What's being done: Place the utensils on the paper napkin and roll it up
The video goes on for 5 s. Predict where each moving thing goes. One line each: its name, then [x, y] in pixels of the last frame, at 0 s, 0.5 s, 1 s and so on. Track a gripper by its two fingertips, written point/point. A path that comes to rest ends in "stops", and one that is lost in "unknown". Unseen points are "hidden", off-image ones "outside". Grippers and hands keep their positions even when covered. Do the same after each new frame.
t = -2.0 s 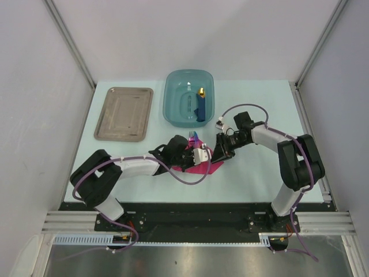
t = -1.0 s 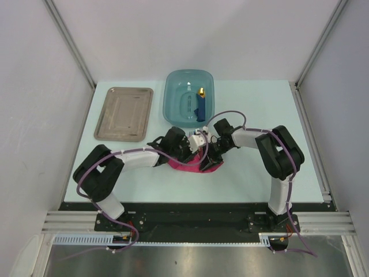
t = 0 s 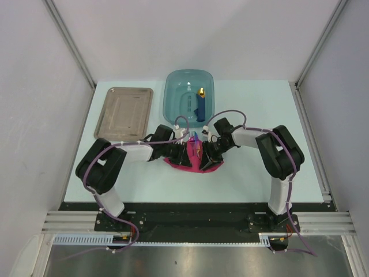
pink paper napkin: [194, 159] [194, 159] [194, 159] [192, 159] [189, 158] [186, 158] stops
robot's left gripper: [190, 165]/[192, 165] [190, 164]/[192, 164] [190, 164]/[192, 164] [190, 164]/[192, 164] [190, 164]/[192, 164] [190, 164]/[192, 164] [187, 163]/[189, 164] [180, 166]/[182, 166] [181, 168]/[182, 168] [173, 159]/[177, 158] [178, 155]/[185, 153]
robot's right gripper: [200, 169]/[203, 169] [210, 155]/[218, 157] [216, 162]/[225, 165] [210, 159]/[214, 162] [203, 160]/[204, 160] [195, 159]/[195, 159] [191, 161]/[191, 161] [189, 162]/[189, 162] [187, 162]/[187, 162] [182, 160]/[188, 163] [183, 160]/[188, 163]

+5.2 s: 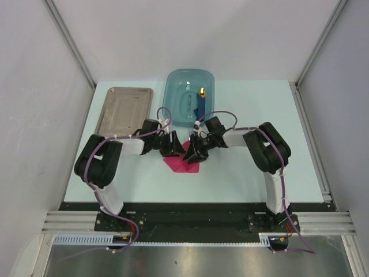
robot's left gripper: [180, 155]/[187, 153] [182, 157]/[187, 155] [184, 160]/[184, 160] [181, 159]/[181, 159] [181, 159]/[181, 159] [180, 159]/[181, 159] [173, 153]/[178, 152] [176, 160]/[184, 158] [181, 160]/[182, 160] [180, 159]/[180, 159] [177, 160]/[177, 160]
robot's right gripper: [184, 160]/[188, 163] [185, 161]/[188, 162] [184, 159]/[187, 161] [190, 145]/[192, 147] [190, 149]/[191, 149] [186, 152]/[186, 152] [188, 152]/[188, 152] [188, 152]/[188, 152] [187, 152]/[187, 152] [187, 143]/[189, 143] [187, 151]/[188, 151]

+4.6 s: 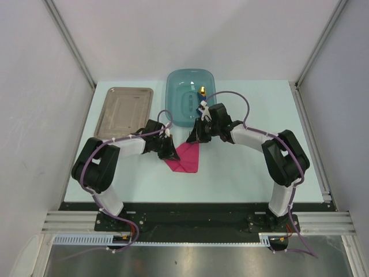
robot's left gripper: [179, 159]/[179, 159] [177, 160]/[177, 160] [176, 159]/[177, 158] [186, 156]/[187, 156] [187, 162]/[187, 162] [186, 162]/[186, 162] [186, 162]/[186, 162] [183, 161]/[187, 160] [162, 163]/[172, 159] [174, 155]/[183, 153] [178, 150]/[186, 148]
robot's right gripper: [187, 142]/[189, 142] [187, 152]/[188, 152] [188, 154]/[188, 154] [188, 154]/[188, 154] [187, 154]/[187, 154] [187, 145]/[187, 145] [190, 152]/[190, 152] stops

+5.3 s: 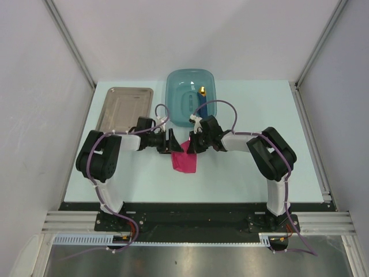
pink paper napkin: [185, 158] [184, 158] [186, 158] [188, 158] [188, 158] [188, 158] [188, 158] [188, 158] [189, 158] [192, 156] [193, 156]
robot's left gripper: [176, 153]/[183, 151] [174, 158]/[179, 155] [178, 155]/[178, 155] [187, 161]/[188, 160] [187, 162]/[187, 162] [187, 162]/[187, 162] [187, 162]/[187, 162] [187, 162]/[187, 162] [189, 161]/[189, 161] [196, 160]/[196, 160] [200, 160]/[200, 160]
robot's right gripper: [188, 152]/[188, 152] [188, 152]/[188, 152] [188, 152]/[188, 152] [188, 152]/[188, 152] [188, 152]/[189, 152] [193, 143]/[194, 143] [193, 151]/[193, 151] stops

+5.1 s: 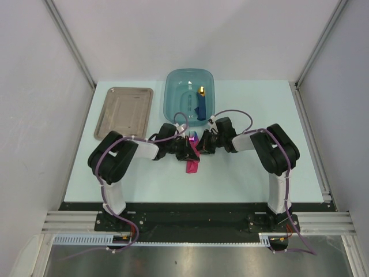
robot's left gripper: [200, 160]/[200, 160] [200, 161]/[200, 161] [200, 161]/[201, 161] [201, 162]/[201, 162] [201, 162]/[201, 162] [201, 162]/[201, 162] [198, 162]/[201, 162] [195, 158]/[196, 157] [194, 165]/[194, 164] stops
robot's right gripper: [193, 152]/[193, 152] [193, 151]/[194, 152] [199, 144]/[203, 146] [197, 150]/[200, 151] [196, 149]/[201, 151] [196, 151]/[199, 152] [199, 155]/[199, 155] [199, 155]/[199, 155] [199, 154]/[199, 154] [197, 138]/[199, 139] [197, 155]/[198, 156]

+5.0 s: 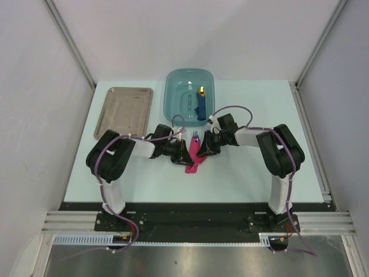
robot's left gripper: [194, 165]/[195, 164] [194, 165]/[196, 164] [199, 173]/[199, 173] [200, 163]/[200, 163] [198, 168]/[198, 168] [199, 168]/[199, 168] [199, 168]/[199, 168] [199, 167]/[199, 167] [199, 167]/[199, 167] [190, 142]/[196, 141] [169, 122]/[181, 124]
robot's right gripper: [197, 155]/[198, 156] [199, 157]/[200, 158] [199, 157]/[200, 157] [199, 157]/[200, 157] [199, 156]/[201, 156] [202, 146]/[207, 148] [197, 146]/[202, 148] [196, 148]/[199, 149] [197, 149]/[197, 149] [197, 145]/[197, 145] [196, 140]/[196, 140]

